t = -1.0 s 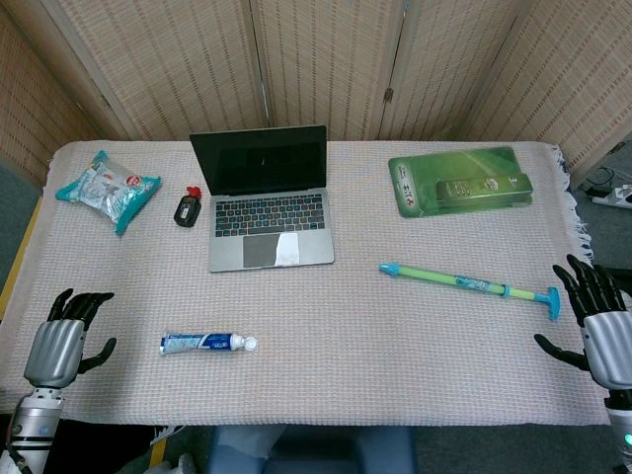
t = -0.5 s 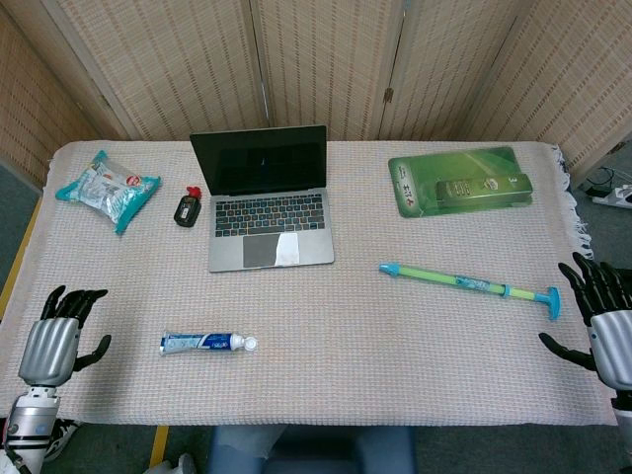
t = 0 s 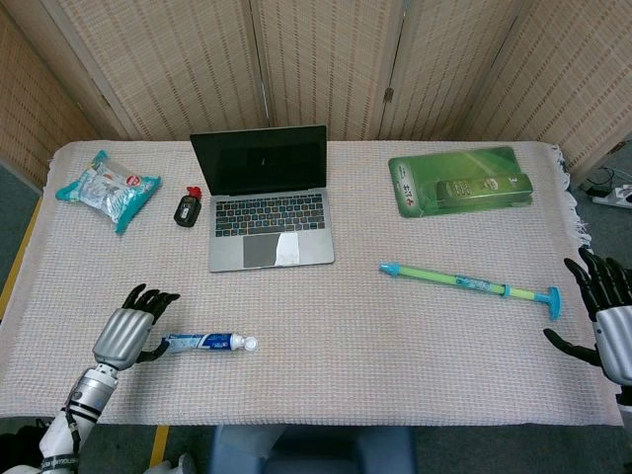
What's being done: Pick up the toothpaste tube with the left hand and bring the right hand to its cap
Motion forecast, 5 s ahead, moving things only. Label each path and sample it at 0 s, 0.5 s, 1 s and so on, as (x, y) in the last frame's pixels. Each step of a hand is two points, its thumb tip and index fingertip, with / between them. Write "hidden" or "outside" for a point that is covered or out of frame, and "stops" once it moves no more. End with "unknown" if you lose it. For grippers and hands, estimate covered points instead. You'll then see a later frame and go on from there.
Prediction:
blue and white toothpaste tube: (206, 343) (206, 343) (206, 343) (205, 337) (221, 319) (276, 316) (298, 315) (294, 314) (281, 311) stops
left robot hand: (167, 342)/(180, 295) (191, 361)/(206, 317) (196, 359)/(206, 328) (196, 347)/(201, 329) (211, 330)/(214, 313) (262, 327)/(268, 308) (282, 327)/(289, 307) (280, 325)/(287, 306) (273, 322)/(278, 302) stops
right robot hand: (544, 330)/(564, 259) (546, 330)/(568, 259) (545, 329)/(566, 259) (542, 329)/(562, 258) (509, 326)/(517, 254) (417, 321)/(401, 254) (361, 320)/(334, 255) (343, 325)/(309, 258) (330, 334)/(300, 265) (322, 353)/(297, 268) (305, 354)/(276, 273)

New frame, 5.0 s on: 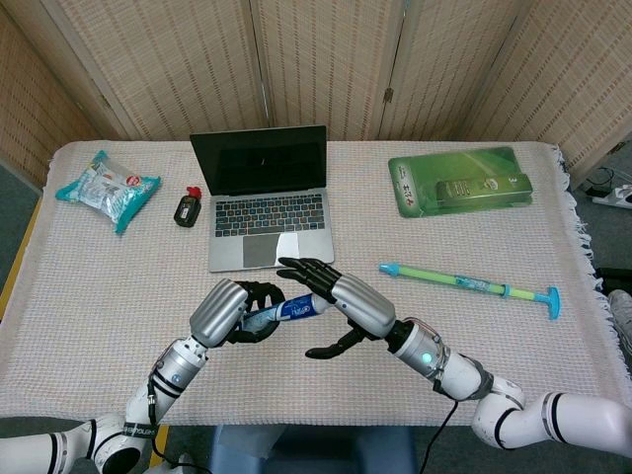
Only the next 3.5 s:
blue and white toothpaste tube: (285, 311) (282, 310) (280, 309) (280, 309) (271, 305) (240, 305) (224, 315) (224, 316)
left robot hand: (278, 322)/(283, 301) (275, 320)/(282, 299) (275, 319)/(282, 298) (275, 318)/(282, 297) (262, 315)/(269, 296) (231, 313)/(238, 293) (210, 321)/(220, 286) (183, 311)/(186, 257)
right robot hand: (305, 354)/(276, 273) (292, 356)/(263, 275) (289, 357)/(259, 275) (292, 364)/(264, 280) (309, 351)/(280, 263) (355, 323)/(339, 236) (402, 310)/(397, 227) (437, 306)/(442, 226)

